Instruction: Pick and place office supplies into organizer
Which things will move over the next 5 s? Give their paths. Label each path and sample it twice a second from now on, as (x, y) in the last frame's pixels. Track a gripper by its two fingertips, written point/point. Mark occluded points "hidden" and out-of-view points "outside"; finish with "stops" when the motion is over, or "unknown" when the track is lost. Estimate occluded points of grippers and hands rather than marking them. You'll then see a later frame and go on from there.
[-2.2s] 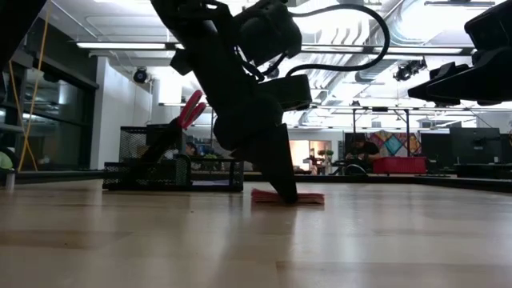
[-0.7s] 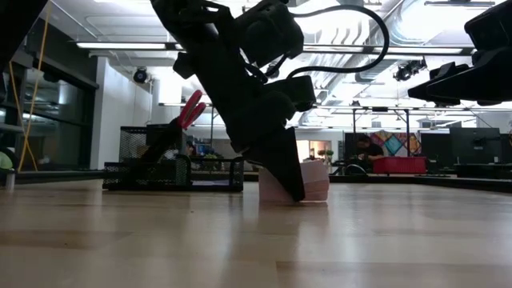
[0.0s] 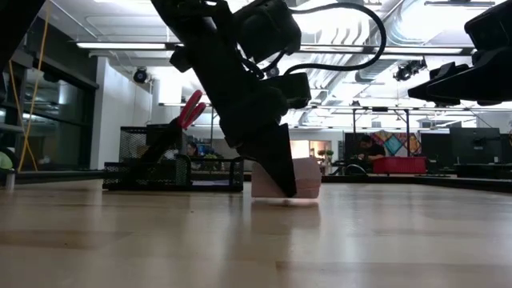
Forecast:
pink sticky note pad: (286, 178) (278, 165) (254, 149) (227, 137) (233, 141) (249, 136) (243, 133) (230, 141) (224, 141) (216, 146) (205, 150)
black mesh desk organizer: (173, 163) (173, 163) (173, 163) (173, 163) (173, 163) (173, 163) (175, 163) (178, 163) (170, 163) (169, 163) (158, 162)
red-handled scissors: (170, 134) (170, 134) (170, 134) (170, 134) (169, 134) (170, 134) (169, 136) (168, 139) (160, 139) (158, 139) (147, 138)
robot's left gripper: (290, 186)/(293, 187) (275, 181)/(277, 187) (255, 143)/(255, 151) (221, 127)/(221, 137) (232, 135)/(234, 144) (260, 128)/(263, 134) (237, 143)/(238, 147) (231, 137)/(232, 142) (225, 139)/(227, 143) (216, 144)/(219, 148) (205, 150)/(208, 155)
robot's right gripper: (425, 91)/(409, 94) (425, 91)/(409, 94) (426, 94)/(409, 96) (426, 94)/(409, 97) (426, 94)/(409, 97) (426, 94)/(410, 97) (430, 103)/(412, 104) (431, 107)/(413, 107) stops

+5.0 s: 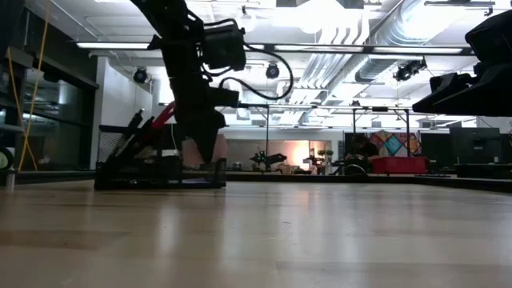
pink sticky note pad: (205, 150) (204, 151) (196, 153) (193, 164) (198, 179) stops
robot's left gripper: (205, 150)/(208, 155) (199, 150)/(207, 157) (190, 146)/(200, 155) (184, 147)/(195, 159) (196, 152)/(206, 161) (206, 151)/(211, 156) (232, 139)/(243, 132) (148, 151)/(125, 142) (66, 150)/outside outside outside

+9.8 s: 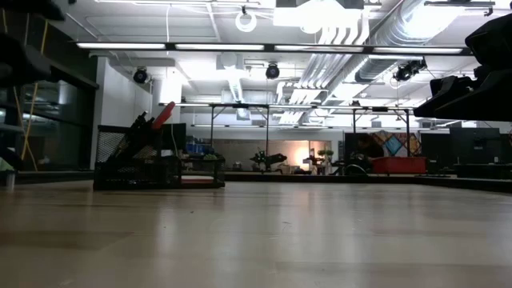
yellow eraser: hidden (37, 183) (80, 168) (115, 165) (125, 177) (134, 190) stops
robot's left gripper: outside (4, 170)/outside (109, 150)/(108, 154) (142, 130)/(142, 131) (143, 85)/(143, 85) (159, 84)/(158, 84) (145, 133)/(143, 134) (132, 140)/(130, 141) (144, 105)/(141, 105) (122, 155)/(120, 156) (134, 154)/(127, 157)
robot's right gripper: (433, 115)/(415, 114) (433, 115)/(415, 114) (433, 115)/(415, 114) (433, 115)/(415, 114) (434, 118)/(416, 116) (434, 118)/(416, 117) (434, 118)/(416, 117) (435, 120)/(417, 119) (439, 126)/(420, 124) (443, 129)/(422, 126) (443, 129)/(422, 126)

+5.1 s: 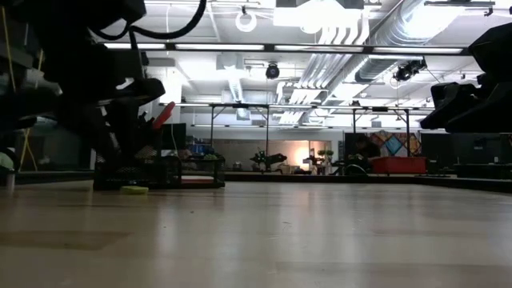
robot's left gripper: (131, 154)/(120, 159) (143, 151)/(112, 164) (135, 161)/(113, 167) (139, 166)/(120, 170) (149, 180)/(130, 185) (145, 185)/(126, 189) (138, 186)/(138, 186) (140, 185)/(140, 185) (133, 180)/(131, 180) (132, 181)/(118, 181) (131, 190)/(108, 192)

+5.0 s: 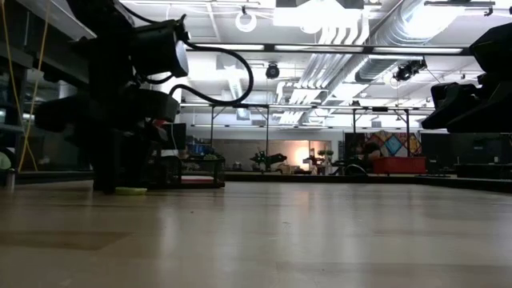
yellow eraser: (127, 191) (127, 191) (127, 191) (133, 190) (119, 184) (106, 187) (99, 191) stops
robot's left gripper: (131, 190)/(108, 192) (126, 185)/(108, 185) (124, 194)/(106, 196) (123, 193)/(120, 194) (120, 186)/(119, 186) (123, 161)/(123, 161) (111, 156)/(102, 152) (103, 167)/(96, 171) (111, 166)/(106, 172) (96, 185)/(85, 194) (105, 181)/(90, 192)

